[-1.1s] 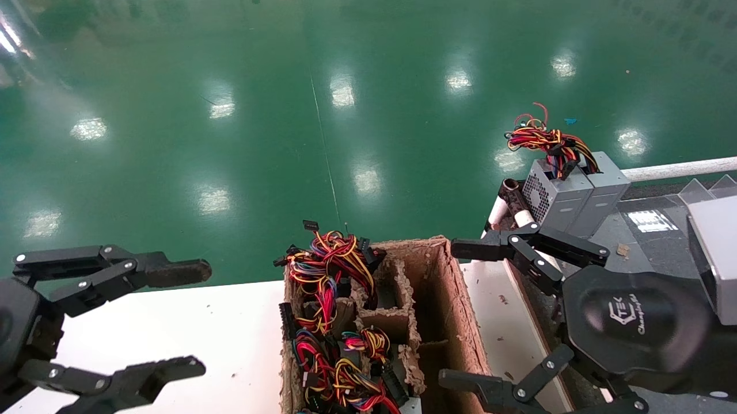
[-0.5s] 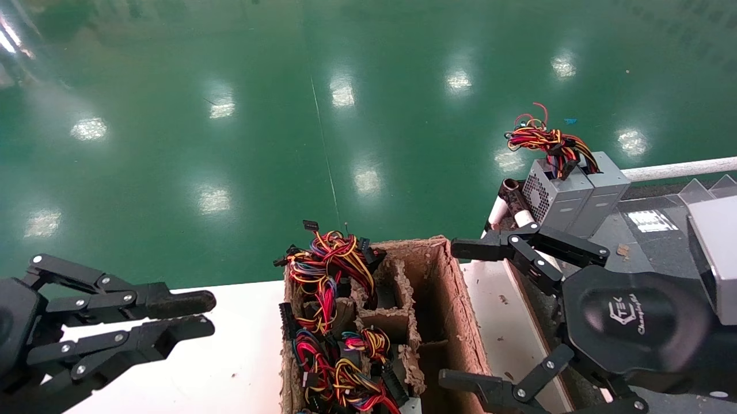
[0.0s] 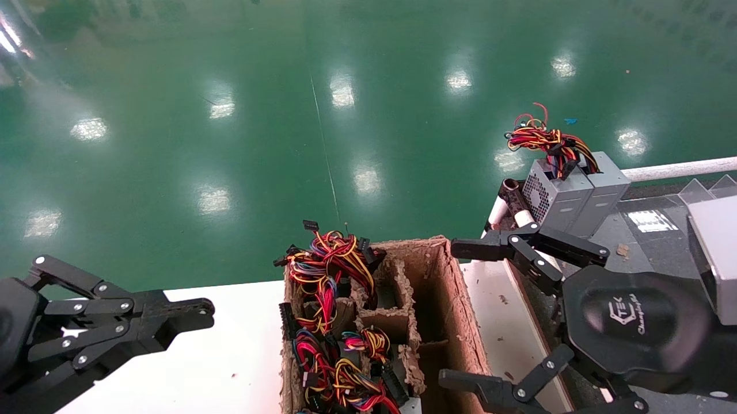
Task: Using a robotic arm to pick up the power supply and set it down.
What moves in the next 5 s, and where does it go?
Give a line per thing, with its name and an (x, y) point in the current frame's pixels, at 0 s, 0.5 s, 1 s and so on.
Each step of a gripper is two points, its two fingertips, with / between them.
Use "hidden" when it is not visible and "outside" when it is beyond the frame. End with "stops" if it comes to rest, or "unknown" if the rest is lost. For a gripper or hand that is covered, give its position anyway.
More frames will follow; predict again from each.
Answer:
grey power supply with cables: hidden hidden hidden hidden hidden hidden hidden hidden hidden (454, 186) (572, 110)
robot's left gripper: (171, 334)/(172, 325) (169, 341)/(172, 318) (158, 372)/(169, 294) (132, 413)/(157, 270) outside/(150, 263) stops
robot's right gripper: (444, 377)/(450, 272) (440, 382)/(448, 285) outside/(429, 375) outside outside outside outside outside (403, 376)/(404, 369) (472, 165)/(475, 159) outside

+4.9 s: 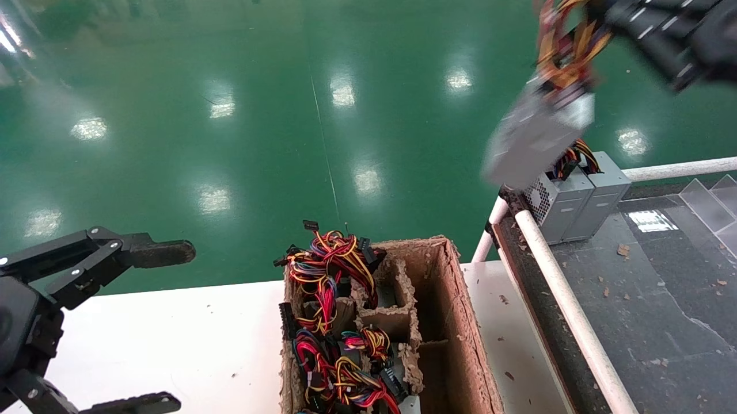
grey power supply with cables: (544, 115) (684, 92) (699, 195) (662, 198) (635, 177) (627, 176) (627, 178) stops
robot's right gripper: (595, 21)/(600, 16) outside outside (681, 131)/(685, 128) (635, 112)/(638, 109) (623, 122)/(628, 117) (627, 133)/(642, 120) (649, 89)/(687, 61) (621, 85)/(666, 47) (565, 123)/(601, 79) (507, 193)/(531, 138)

